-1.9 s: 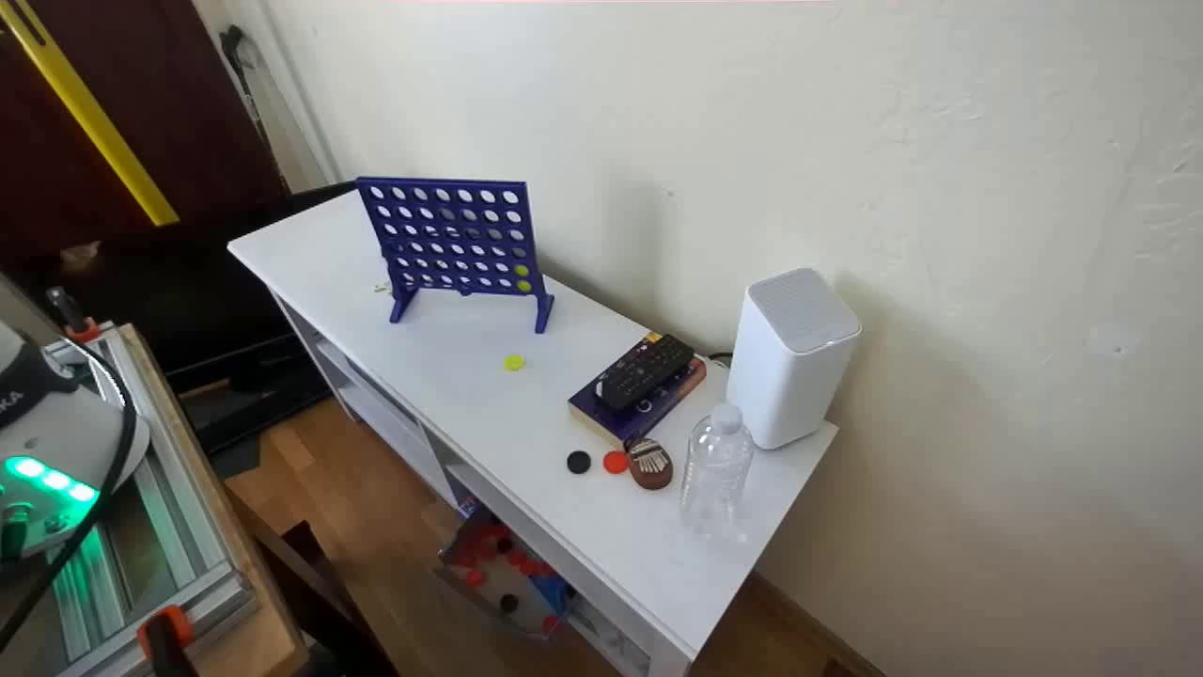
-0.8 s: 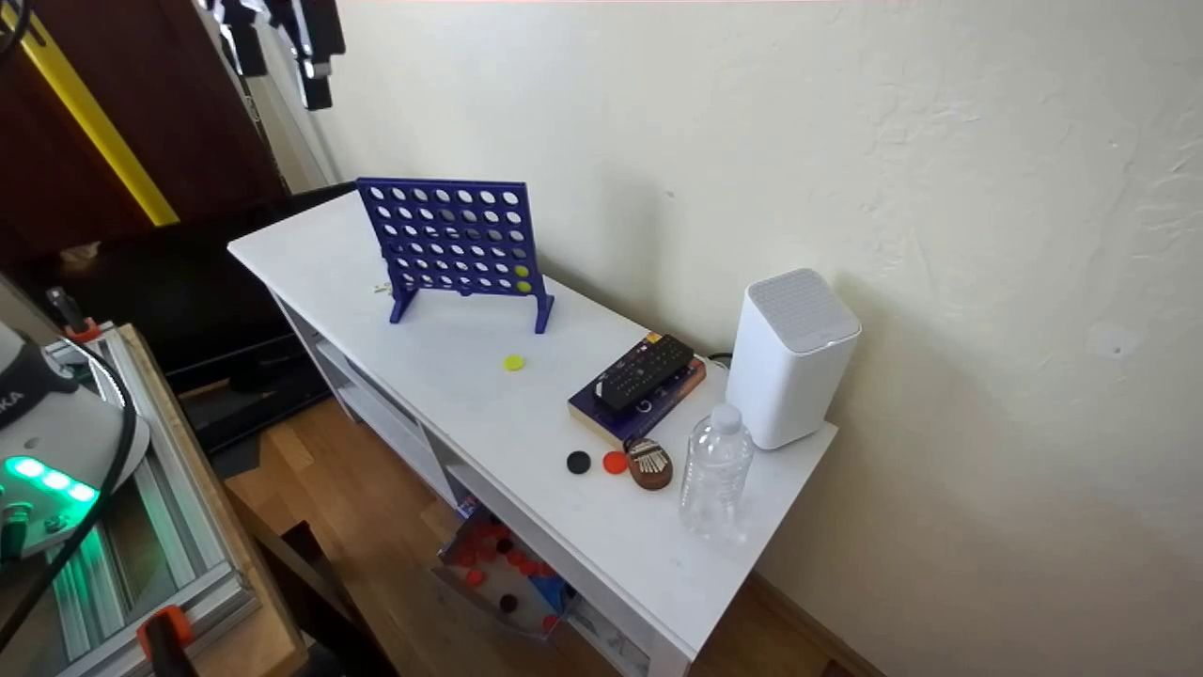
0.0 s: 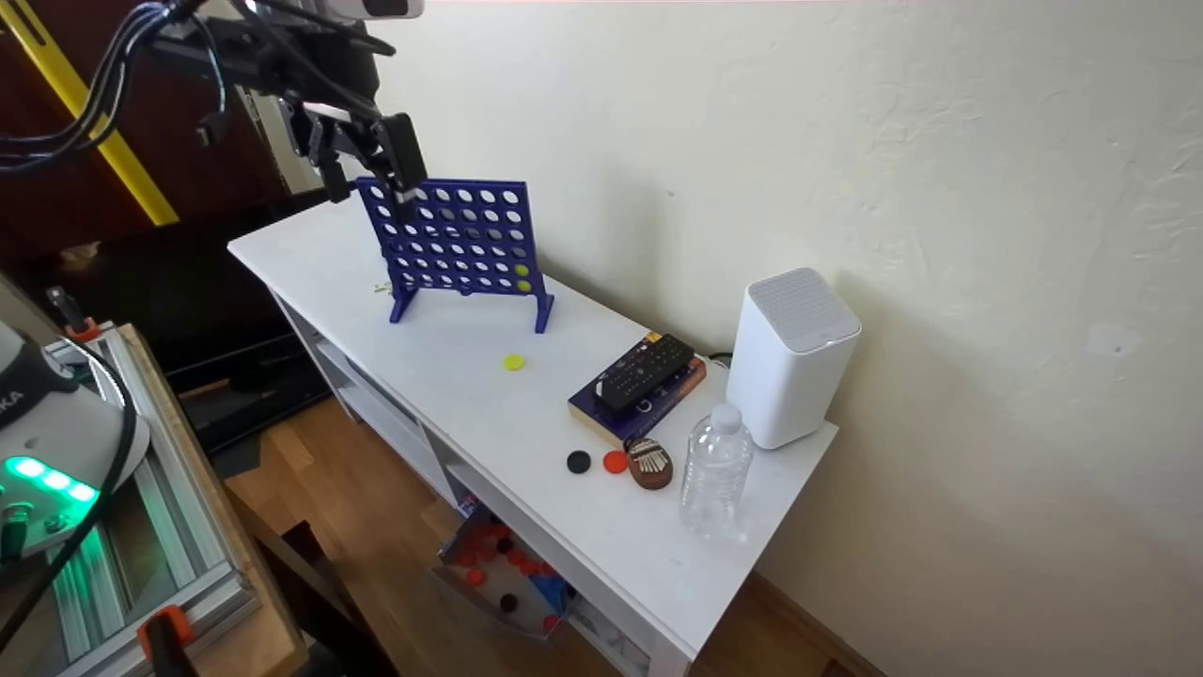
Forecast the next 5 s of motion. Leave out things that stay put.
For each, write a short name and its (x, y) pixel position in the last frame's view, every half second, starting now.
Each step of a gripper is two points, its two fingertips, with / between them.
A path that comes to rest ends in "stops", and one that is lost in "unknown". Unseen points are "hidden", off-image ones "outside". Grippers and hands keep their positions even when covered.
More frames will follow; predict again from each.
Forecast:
gripper: (406, 222)/(346, 201) (406, 223)/(347, 202) (440, 270)/(384, 251) (473, 299)/(418, 285) (490, 320)/(434, 307) (491, 321)/(435, 308) (491, 321)/(435, 308) (492, 318)/(435, 307) (503, 330)/(446, 322) (515, 342)/(461, 334) (528, 355)/(475, 347)

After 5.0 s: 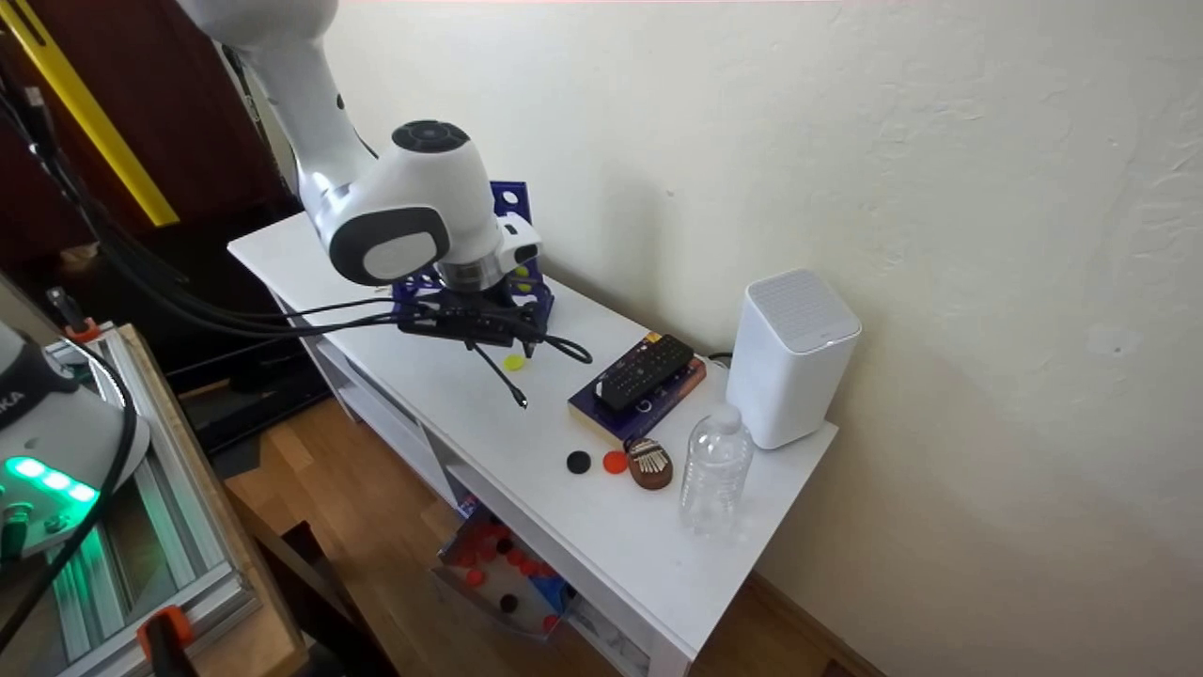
gripper: (528, 355)/(475, 347) (534, 361)/(481, 354) (537, 361)/(485, 354) (537, 361)/(485, 353) (539, 355)/(488, 350) (538, 356)/(486, 352) (540, 358)/(489, 354) (532, 360)/(499, 357) (526, 360)/(506, 358) (530, 354)/(510, 352) (530, 338)/(510, 337)

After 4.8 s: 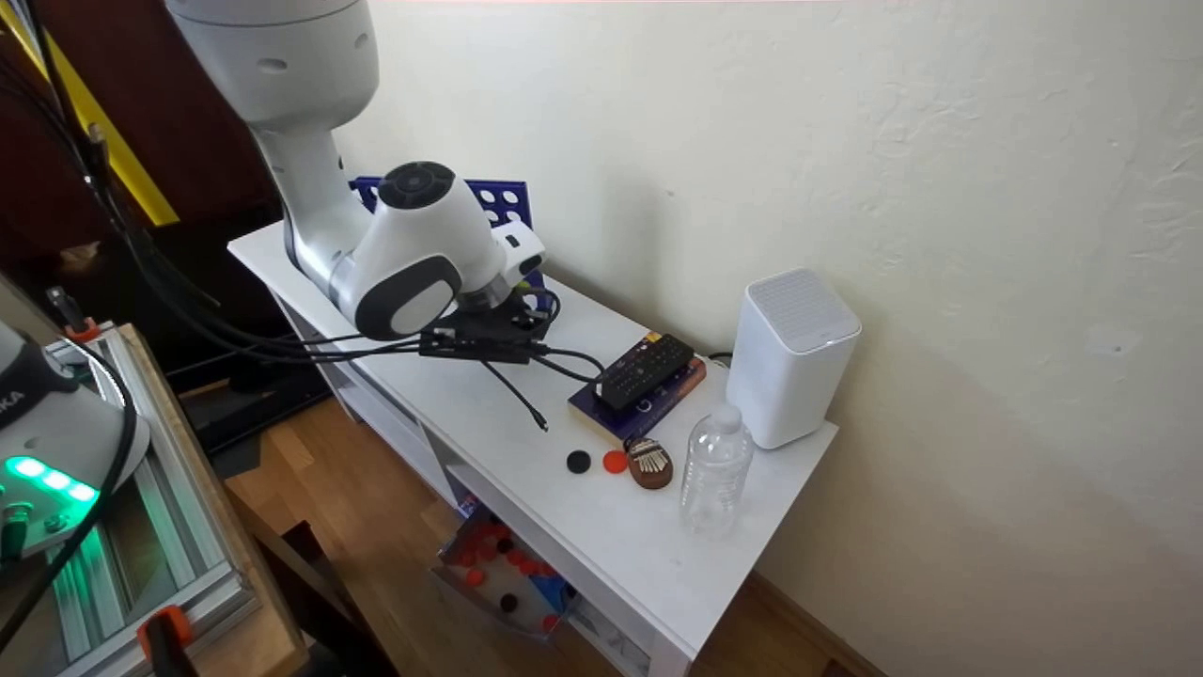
yellow game disc: hidden (517, 322) (510, 297) (501, 271) (497, 259) (491, 238) (485, 215) (479, 194) (479, 194) (479, 194) (479, 178)
gripper: (532, 346)/(512, 345) (527, 319)/(507, 319) (520, 291)/(500, 291) (510, 262)/(489, 263) (507, 249)/(486, 251) (502, 234)/(480, 236) (490, 203)/(468, 207) (489, 182)/(467, 187) (489, 183)/(467, 188) (489, 183)/(467, 188) (489, 164)/(467, 169)

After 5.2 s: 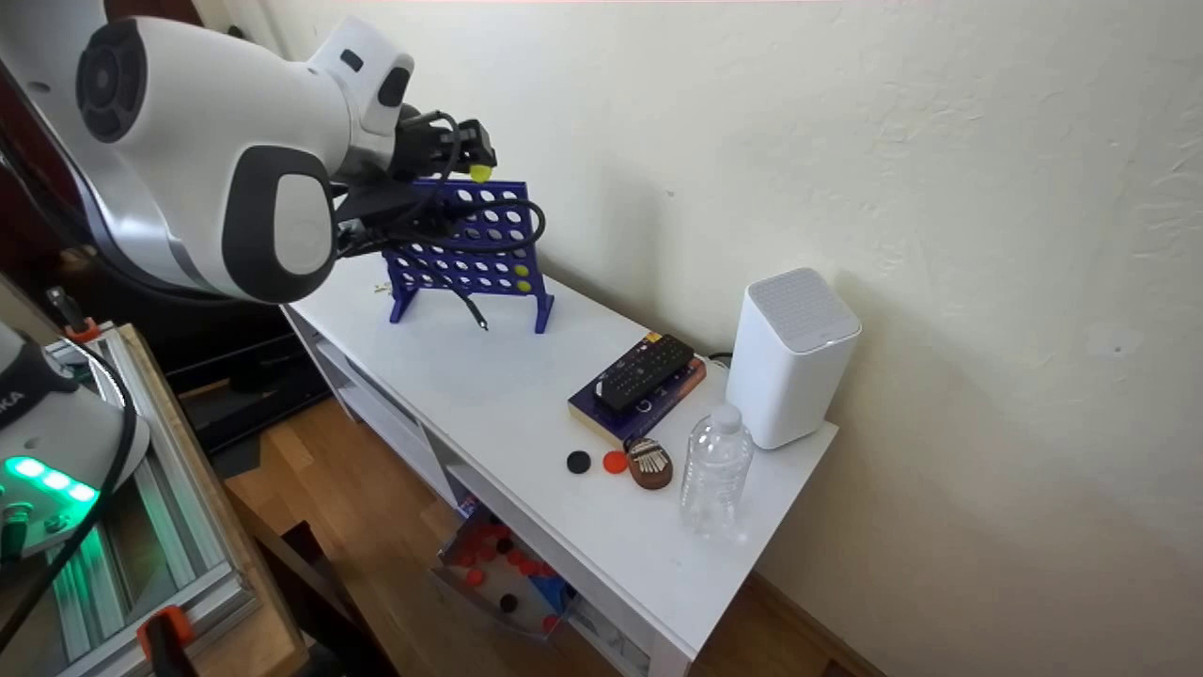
yellow game disc: (479, 171) (480, 171) (488, 164) (499, 150) (498, 154) (496, 160) (496, 160) (498, 158) (502, 156) (505, 153) (515, 149)
gripper: (490, 159)/(468, 165) (490, 159)/(468, 165) (497, 152)/(475, 158) (508, 134)/(486, 143) (504, 145)/(484, 153) (505, 147)/(484, 156) (505, 147)/(484, 156) (505, 147)/(484, 156) (507, 144)/(486, 153) stops

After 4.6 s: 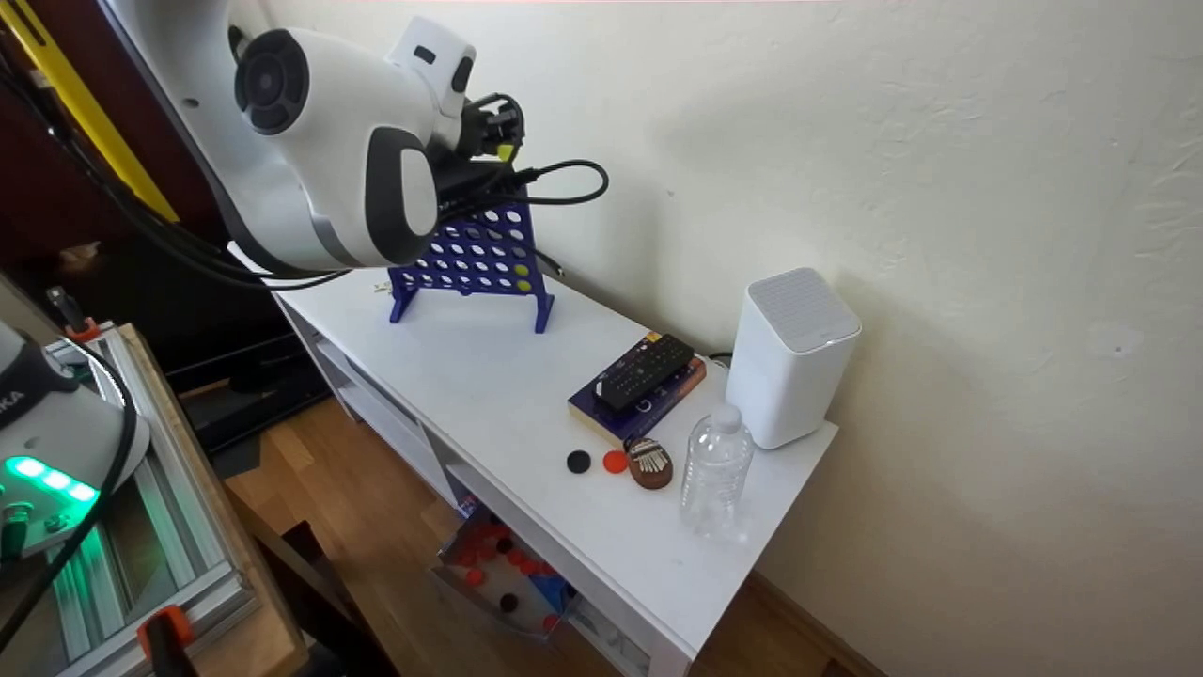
yellow game disc: (506, 152) (517, 148) (528, 144) (537, 141) (540, 141) (544, 141) (550, 136) (559, 127) hidden hidden hidden
gripper: (515, 140)/(494, 148) (515, 140)/(494, 148) (516, 140)/(496, 148) (554, 130)/(533, 137) (554, 130)/(533, 137) (554, 130)/(533, 137) (554, 128)/(533, 136) (573, 118)/(551, 123) (538, 127)/(514, 130) stops

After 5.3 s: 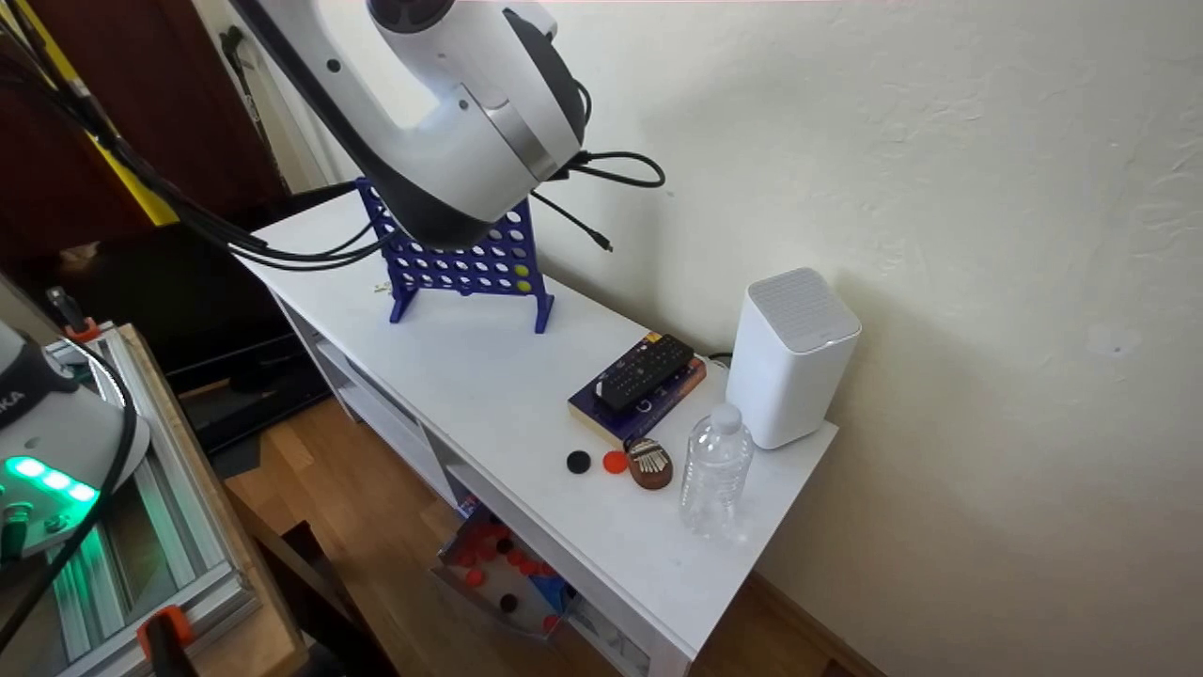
gripper: (531, 136)/(507, 139) (514, 153)/(490, 155) (512, 152)/(490, 155) (513, 153)/(490, 155) (511, 152)/(488, 155) (507, 154)/(484, 156) (510, 158)/(486, 160) stops

